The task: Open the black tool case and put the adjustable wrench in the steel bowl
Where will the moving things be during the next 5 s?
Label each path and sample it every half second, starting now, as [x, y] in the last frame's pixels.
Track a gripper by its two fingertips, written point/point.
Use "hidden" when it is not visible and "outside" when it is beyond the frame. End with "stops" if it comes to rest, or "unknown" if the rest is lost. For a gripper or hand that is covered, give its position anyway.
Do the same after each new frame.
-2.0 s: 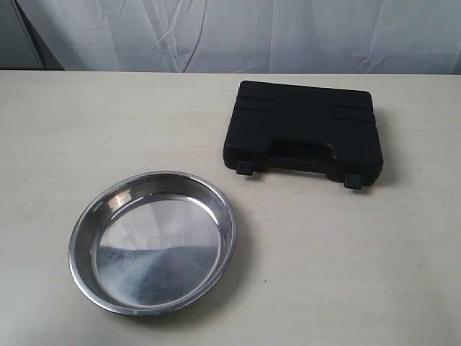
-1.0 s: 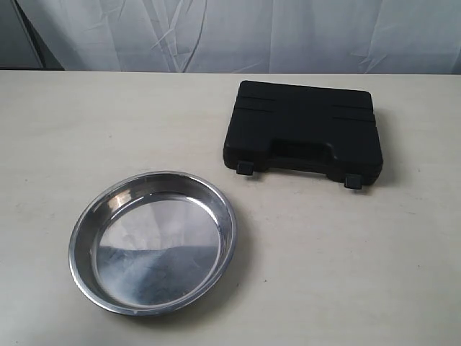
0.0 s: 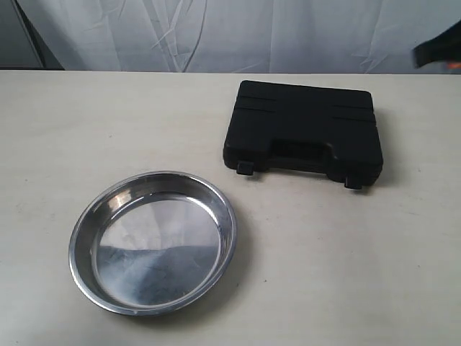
black tool case: [303, 133] [303, 133] [303, 133] [303, 133] [305, 139] [318, 149] [337, 136] [351, 126] [358, 129] [370, 141] [370, 141]
adjustable wrench with black handle: hidden hidden hidden hidden hidden hidden hidden [340, 150] [345, 152] [355, 156] [355, 156]
robot's right gripper: [442, 56]/[442, 56] [301, 179]/[322, 160] [293, 157]/[309, 139] [292, 174]/[306, 157] [295, 175]/[304, 164] [295, 151]/[303, 142] [338, 70]/[345, 61] [356, 47]/[361, 40] [392, 26]/[398, 20] [436, 36]/outside [350, 91]/[350, 91]

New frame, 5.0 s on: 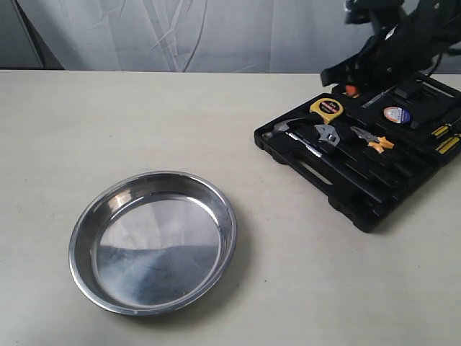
adjustable wrench with black handle: [355, 156] [355, 156] [355, 156] [355, 156] [355, 156] [355, 156] [351, 155] [349, 149] [347, 144] [328, 148] [247, 174]
robot's right gripper: [350, 91]/[350, 91] [333, 148]/[334, 148] [392, 93]/[393, 93] [337, 123]/[361, 116] [337, 149]/[359, 140] [337, 155]/[351, 149] [334, 151]/[345, 147] [336, 134]/[347, 131] [334, 130]/[345, 127] [327, 130]/[338, 127] [222, 164]/[231, 159]

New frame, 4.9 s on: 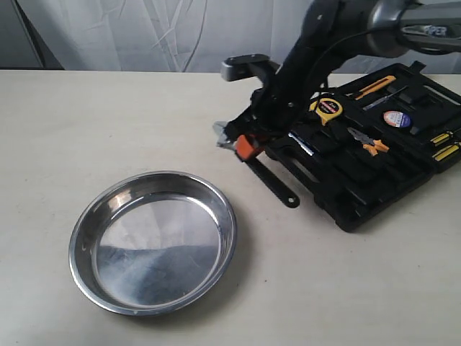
adjustable wrench with black handle: [256, 165] [207, 208] [170, 242] stops
robot's right gripper: [240, 155]/[250, 151] [162, 188]/[173, 181] [144, 232]/[155, 224] [149, 234]/[165, 219] [143, 187]/[143, 187] [186, 55]/[186, 55] [297, 107]/[297, 107] [401, 57]/[401, 57] outside outside outside

